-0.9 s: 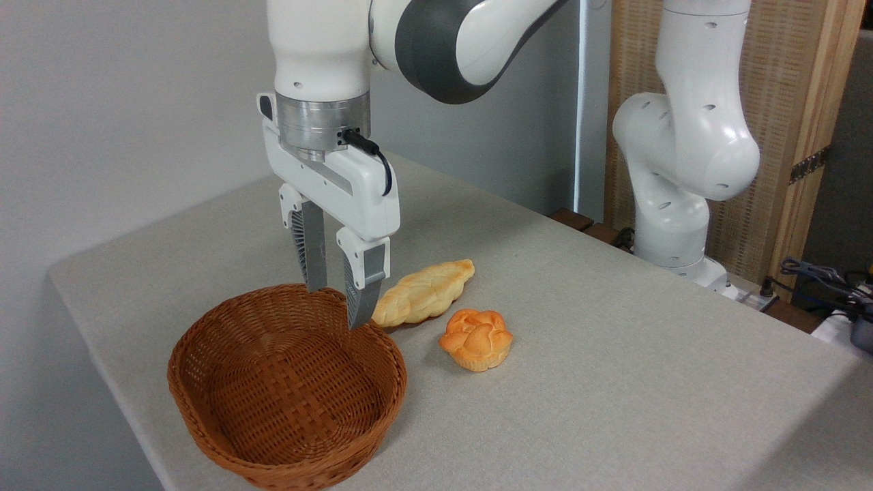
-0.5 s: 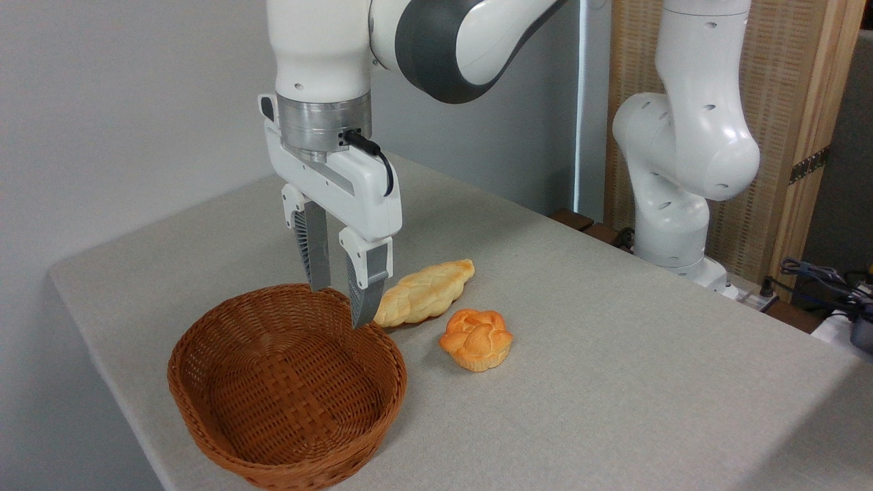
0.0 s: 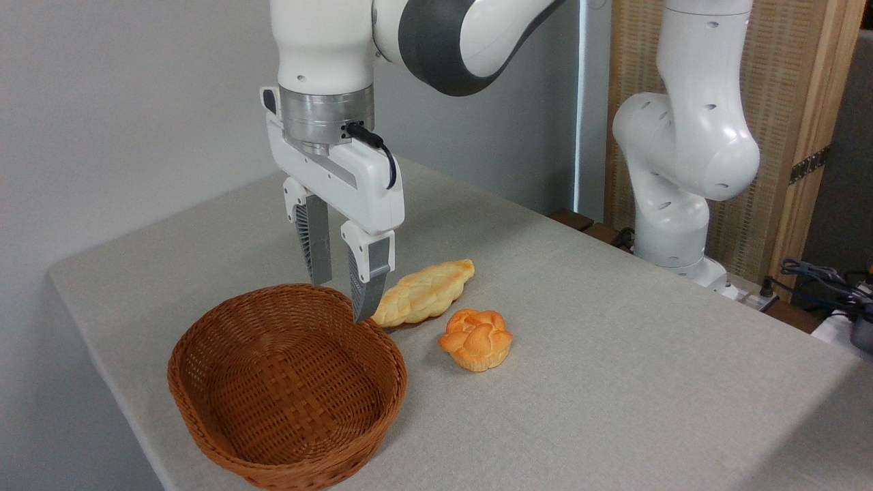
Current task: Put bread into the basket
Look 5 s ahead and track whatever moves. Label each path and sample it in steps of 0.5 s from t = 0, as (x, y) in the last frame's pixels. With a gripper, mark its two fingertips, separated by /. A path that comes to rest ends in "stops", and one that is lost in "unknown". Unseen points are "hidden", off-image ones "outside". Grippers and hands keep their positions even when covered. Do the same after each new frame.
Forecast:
long pale yellow bread roll: (423, 293) (423, 293) (423, 293) (423, 293) (423, 293) (423, 293) (423, 293) (422, 293) (421, 292) (408, 277) (388, 253)
robot gripper: (322, 282)/(363, 321) (322, 282)/(363, 321) (344, 274)/(387, 310) (382, 265)/(422, 299) (404, 264)/(438, 295) (408, 274)/(438, 303) (408, 284)/(435, 309) (407, 286)/(432, 309) (406, 284)/(429, 305) (396, 268)/(417, 288) (379, 241)/(399, 264)

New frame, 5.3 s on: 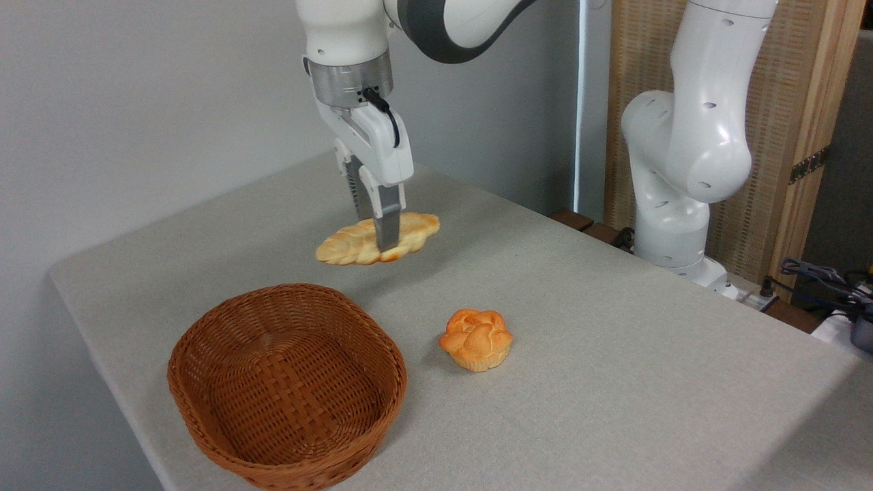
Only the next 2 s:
long pale yellow bread roll: (377, 239) (326, 278) (276, 318) (279, 345) (283, 372)
robot gripper: (368, 225)/(389, 250) (316, 265)/(342, 291) (265, 306)/(295, 333) (272, 297)/(308, 332) (280, 288)/(321, 330)

